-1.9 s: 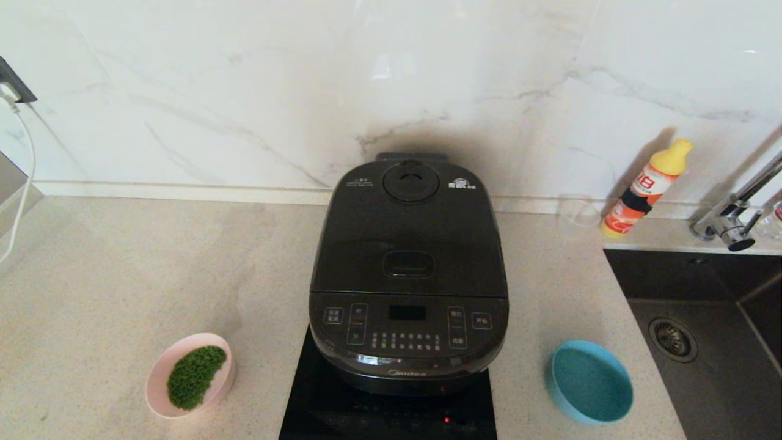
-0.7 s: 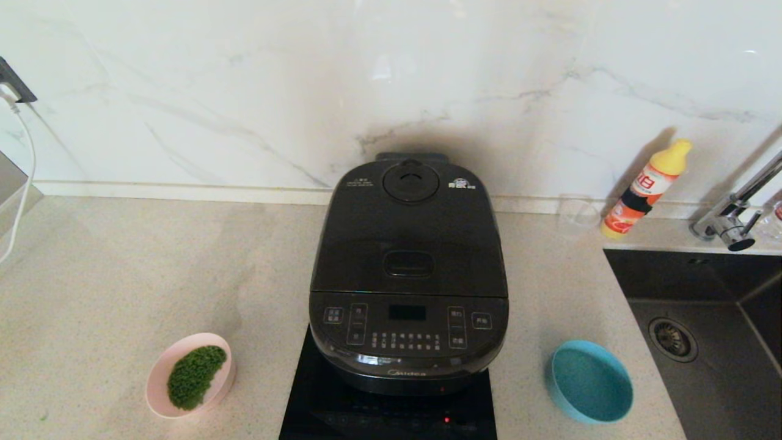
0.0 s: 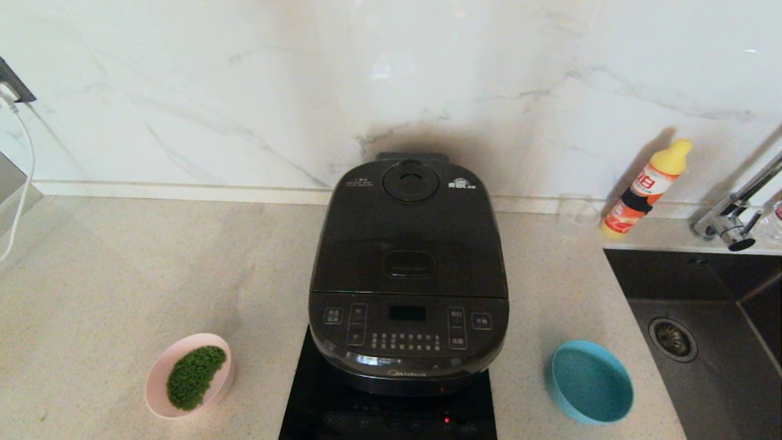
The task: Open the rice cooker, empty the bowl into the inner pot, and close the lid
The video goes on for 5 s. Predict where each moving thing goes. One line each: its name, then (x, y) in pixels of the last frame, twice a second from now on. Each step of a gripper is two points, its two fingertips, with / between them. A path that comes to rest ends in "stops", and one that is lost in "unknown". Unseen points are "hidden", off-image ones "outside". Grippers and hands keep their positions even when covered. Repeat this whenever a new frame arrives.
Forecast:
black rice cooker lid: (409, 227) (409, 227) (409, 227) (409, 227) (409, 227) (409, 226) (411, 214) (412, 175) (413, 135) (414, 104) (414, 103)
black robot gripper: outside (335, 148)/(335, 153) (376, 212)/(375, 217) (400, 253)/(398, 257) (411, 260)/(409, 263) (415, 258)/(412, 261) (404, 218)/(402, 222) (291, 189)/(289, 194) (178, 160)/(176, 165) (82, 175)/(78, 181) (86, 295)/(73, 302)

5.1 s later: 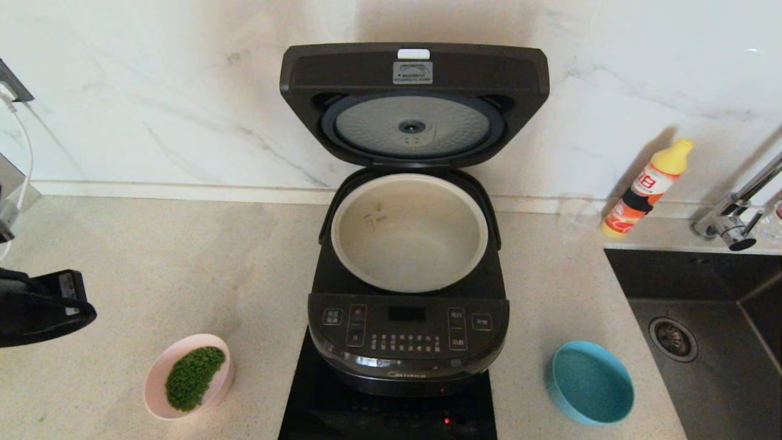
pink bowl: (189, 375) (189, 375) (189, 375) (189, 375) (189, 375) (189, 373) (187, 358) (190, 323) (189, 262) (222, 220) (276, 211)
chopped green onions: (194, 375) (194, 375) (194, 375) (194, 375) (194, 375) (194, 373) (194, 361) (197, 327) (198, 267) (234, 227) (287, 219)
black robot gripper: (88, 308)/(73, 315) (112, 342)/(94, 354) (140, 361)/(115, 377) (163, 365)/(135, 385) (186, 369)/(153, 392) (181, 373)/(158, 389) (170, 369)/(164, 375) (171, 338)/(165, 344) (168, 281)/(163, 287) (201, 237)/(196, 242) (252, 224)/(248, 229)

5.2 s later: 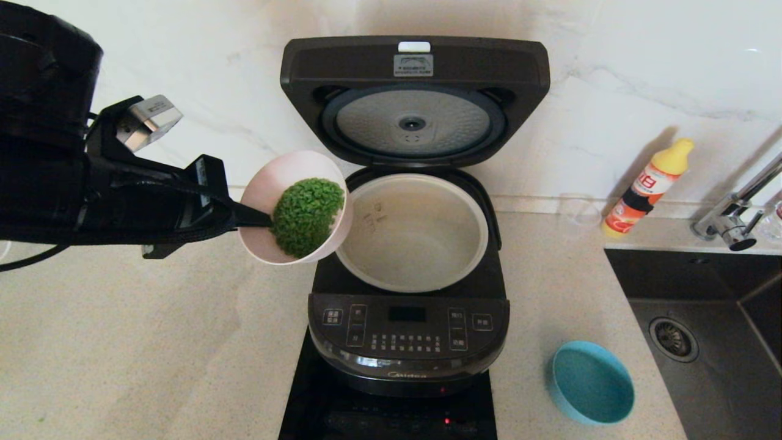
pink bowl: (296, 208) (348, 199) (383, 193) (395, 193) (406, 193) (404, 190) (394, 185) (383, 180) (380, 159) (388, 154) (397, 172)
black rice cooker lid: (414, 99) (414, 99) (414, 98) (414, 94) (414, 91) (414, 89) stops
chopped green onions: (307, 216) (354, 207) (386, 202) (395, 202) (404, 202) (402, 199) (391, 195) (380, 191) (374, 177) (380, 175) (389, 196)
black robot gripper: (271, 220)/(268, 225) (321, 207)/(316, 213) (356, 200)/(351, 206) (370, 202)/(365, 207) (384, 203)/(378, 208) (382, 199)/(376, 204) (370, 192)/(364, 197) (358, 184)/(351, 189) (351, 156)/(345, 161) (359, 148)/(352, 153) (368, 164)/(362, 167)

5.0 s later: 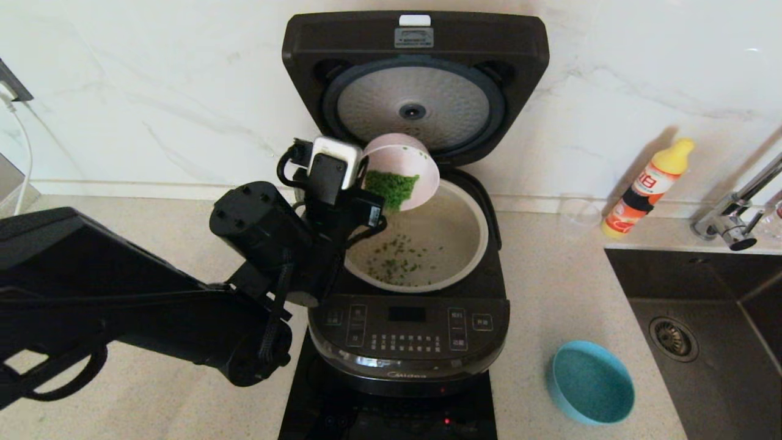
pink bowl: (397, 172) (399, 149) (396, 134) (398, 128) (399, 140) (400, 147) (401, 140) (399, 143) (397, 148) (396, 162) (397, 179)
black rice cooker lid: (414, 84) (414, 83) (415, 81) (415, 78) (415, 78) (415, 77) (416, 73) stops
chopped green onions: (389, 196) (394, 196) (395, 201) (396, 217) (397, 230) (397, 236) (398, 237) (401, 244) (404, 252) stops
black robot gripper: (368, 164)/(362, 167) (367, 140)/(361, 143) (362, 122)/(356, 126) (363, 116)/(356, 120) (365, 128)/(359, 132) (368, 135)/(362, 139) (371, 127)/(365, 131) (369, 130)/(363, 134) (367, 135)/(361, 138) (367, 150)/(361, 152) (369, 166)/(362, 169)

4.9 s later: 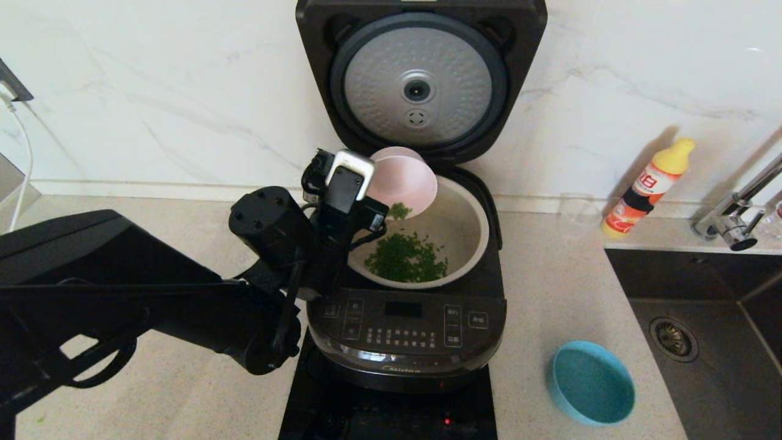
pink bowl: (397, 183) (396, 150) (401, 180) (401, 177) (393, 151) (390, 158) (392, 207) (391, 208) (387, 84) (383, 49) (345, 70)
black robot gripper: (369, 171)/(363, 174) (366, 136)/(359, 138) (373, 166)/(367, 168) (374, 162)/(368, 164) (365, 136)/(359, 138) (362, 140)/(356, 143) (369, 184)/(363, 186) (369, 183)/(363, 186) (353, 63)/(347, 65) (346, 28)/(340, 30) (306, 53)/(300, 56)

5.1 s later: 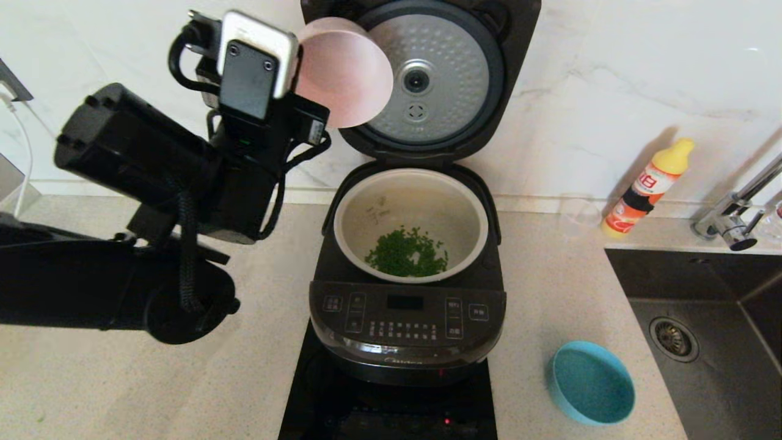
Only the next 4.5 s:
pink bowl: (340, 73) (278, 155) (216, 237) (159, 316) (176, 339) stops
black robot gripper: (301, 56)/(295, 60) (244, 145)/(238, 149) (188, 234)/(182, 239) (137, 318)/(131, 324) (157, 342)/(151, 348) (129, 246)/(106, 264) (122, 173)/(114, 183) outside outside outside

